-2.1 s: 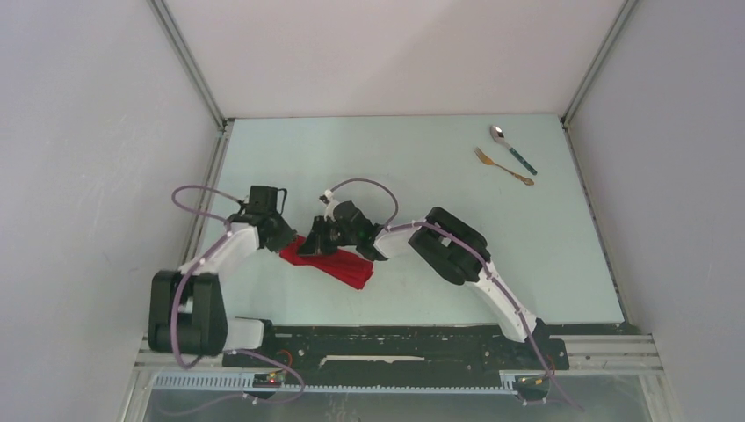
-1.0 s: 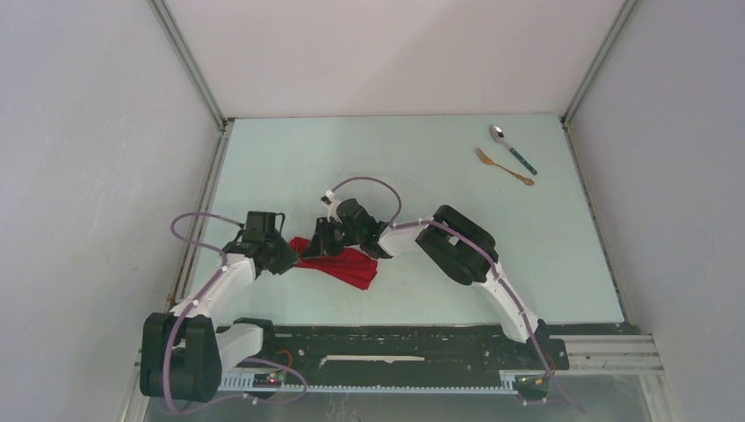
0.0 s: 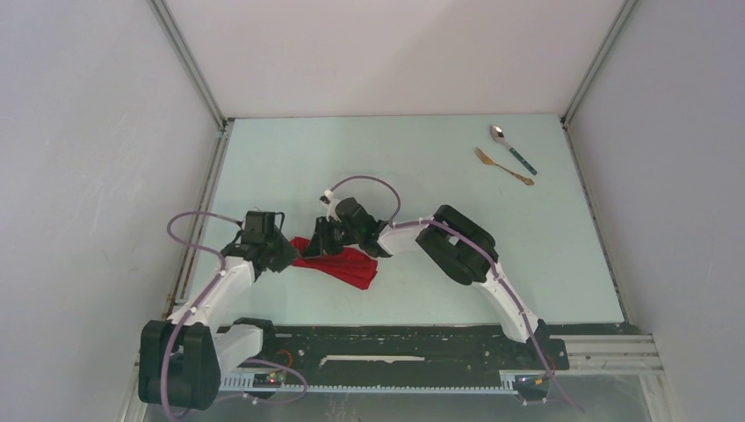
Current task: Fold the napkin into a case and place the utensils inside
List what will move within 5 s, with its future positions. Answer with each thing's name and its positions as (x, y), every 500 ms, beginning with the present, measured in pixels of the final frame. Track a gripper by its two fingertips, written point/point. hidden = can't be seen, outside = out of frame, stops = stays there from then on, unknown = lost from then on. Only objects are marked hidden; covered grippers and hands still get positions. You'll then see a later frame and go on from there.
robot's left gripper: (292, 259)/(298, 255) (294, 262)/(298, 258) (295, 259)/(295, 259) (294, 259)/(294, 259) (295, 257)/(295, 257) (294, 260)/(294, 260) (276, 254)/(280, 249) (287, 251)/(287, 251) (291, 250)/(291, 250) stops
robot's right gripper: (304, 256)/(306, 256) (304, 256)/(305, 256) (302, 257)/(304, 257) (295, 255)/(295, 255) (288, 256)/(288, 256) (288, 255)/(289, 255) (290, 258)/(291, 258) (291, 260)/(291, 260) (293, 259)/(293, 259) (304, 258)/(304, 258) (313, 251)/(315, 250)

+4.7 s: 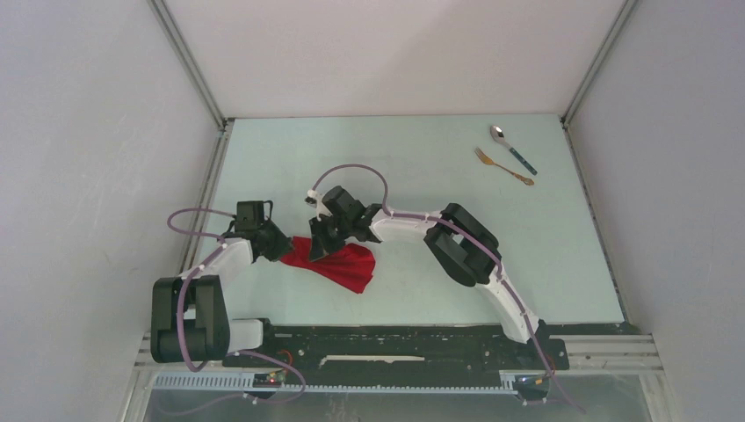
robot's right gripper: (312, 257)/(312, 257) (313, 243)/(316, 241) (313, 251)/(322, 243) (319, 252)/(326, 242) (325, 249)/(329, 244) (324, 252)/(324, 251) (310, 256)/(311, 255) (309, 268)/(312, 264) (309, 252)/(317, 248) (302, 257)/(310, 252) (297, 255)/(306, 248)

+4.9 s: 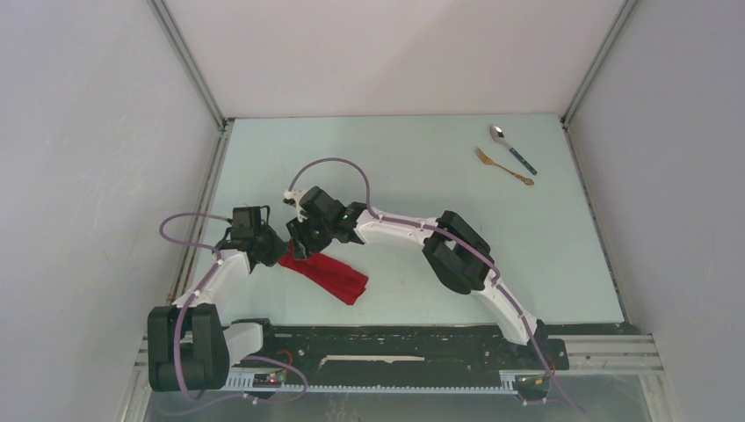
robot's left gripper: (289, 250)/(289, 250) (289, 250)/(289, 250) (288, 250)/(288, 250) (288, 250)/(288, 250) (288, 250)/(288, 250) (289, 247)/(289, 247) (283, 241)/(289, 233) (284, 256)/(284, 256) stops
robot's right gripper: (297, 256)/(306, 249) (298, 256)/(307, 249) (296, 252)/(306, 245) (295, 248)/(295, 248) (305, 256)/(305, 256) (292, 257)/(292, 257) (293, 256)/(293, 256) (293, 256)/(293, 256) (293, 256)/(293, 256) (295, 260)/(295, 260) (302, 253)/(302, 253)

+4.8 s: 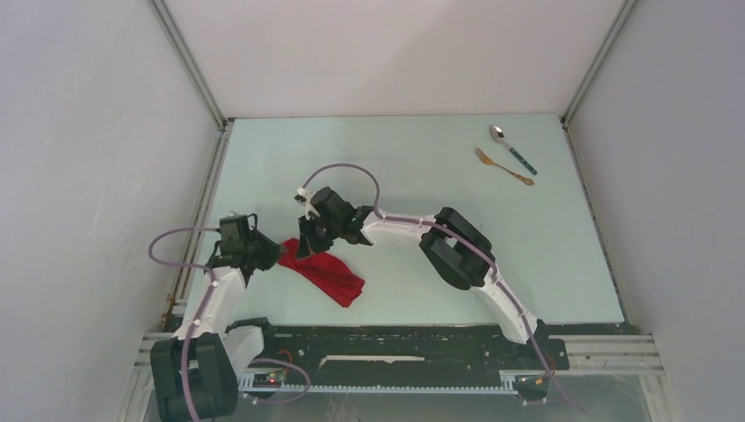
robot's right gripper: (299, 256)/(299, 256) (307, 256)/(307, 256) (297, 259)/(297, 259) (295, 258)/(295, 258) (295, 258)/(295, 258) (297, 252)/(297, 252) (319, 267)/(329, 252) (316, 285)/(325, 265) (315, 286)/(325, 268) (322, 270)/(322, 270) (329, 271)/(329, 271)

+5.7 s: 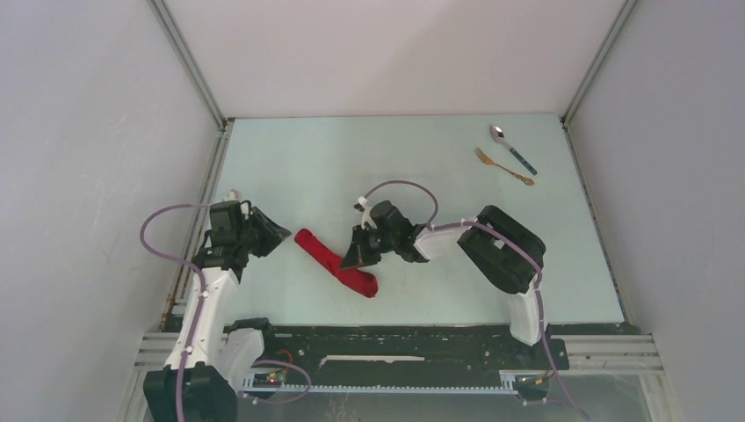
red cloth napkin: (338, 265) (356, 246) (361, 245) (361, 243) (363, 244) (362, 245) (361, 247) (362, 260) (365, 278) (369, 291) (369, 290)
robot's left gripper: (283, 237)/(289, 232) (321, 245)/(327, 241) (342, 220)/(346, 216) (344, 221)/(347, 219) (343, 208)/(346, 205) (337, 214)/(340, 211) (331, 223)/(335, 220) (324, 244)/(327, 241) (324, 273)/(327, 270) (322, 283)/(326, 279) (323, 280)/(330, 276)
robot's right gripper: (341, 266)/(341, 266) (362, 243)/(365, 244) (377, 227)/(388, 227) (373, 277)/(383, 277) (370, 242)/(379, 244) (376, 240)/(385, 242) (380, 255)/(390, 257) (383, 260)/(394, 260) (391, 281)/(402, 279) (396, 291)/(409, 290) (398, 273)/(410, 273)

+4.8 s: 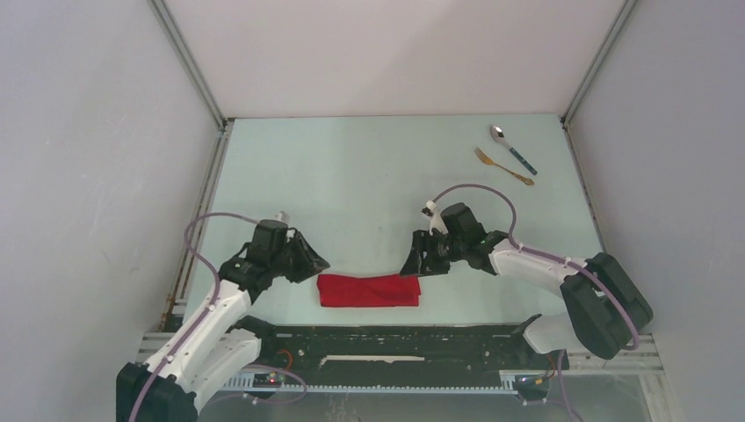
spoon with teal handle: (512, 149) (512, 149) (512, 149) hidden (512, 149) (512, 149) (509, 152) (510, 162) (454, 190) (402, 211) (403, 212)
robot's left gripper: (321, 269)/(328, 265) (319, 290)/(326, 286) (314, 271)/(322, 266) (320, 240)/(332, 239) (335, 237)/(348, 240) (342, 242)/(355, 243) (343, 238)/(356, 239) (336, 231)/(350, 228) (375, 215)/(388, 217) (384, 236)/(395, 240) (393, 240)/(393, 240)
robot's right gripper: (401, 275)/(413, 275) (398, 277)/(410, 278) (408, 264)/(423, 264) (461, 168)/(489, 167) (507, 146)/(532, 140) (508, 155)/(527, 150) (511, 157)/(511, 157) (520, 157)/(520, 157) (418, 215)/(418, 215) (401, 219)/(401, 219) (400, 219)/(400, 219)

